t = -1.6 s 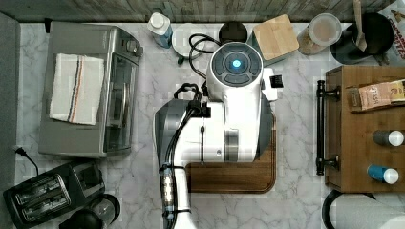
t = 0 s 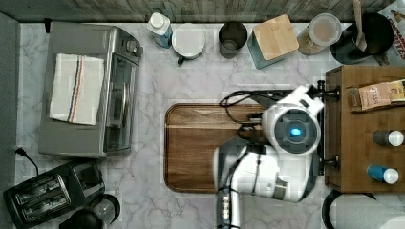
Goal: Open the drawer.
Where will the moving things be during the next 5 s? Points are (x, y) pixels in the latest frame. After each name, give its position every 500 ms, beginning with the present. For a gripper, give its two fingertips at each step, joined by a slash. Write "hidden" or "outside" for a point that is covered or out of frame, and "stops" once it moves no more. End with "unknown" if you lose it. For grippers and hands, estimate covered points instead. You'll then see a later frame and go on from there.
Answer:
wooden drawer with black handle: (371, 128) (371, 128) (371, 128) (371, 128) (371, 128) (371, 128) (371, 128) (371, 128) (369, 128) (360, 128) (330, 128)
gripper: (292, 117)/(260, 117) (338, 128)/(306, 122) (335, 126)/(304, 121) (328, 126)/(298, 126) (332, 129)/(302, 128) (326, 131)/(298, 130) (326, 132)/(299, 131) (325, 137)/(299, 132) (325, 137)/(300, 130) (313, 136)/(288, 130) (275, 132)/(250, 128)

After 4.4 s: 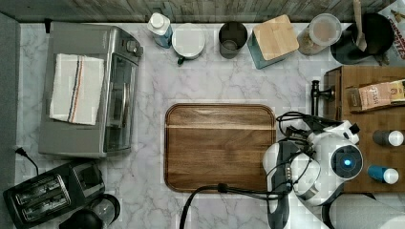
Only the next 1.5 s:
wooden drawer with black handle: (366, 128) (336, 128) (308, 127) (308, 127)
gripper: (318, 137)/(293, 130) (283, 133)/(259, 129) (257, 130)/(232, 127) (257, 130)/(233, 127)

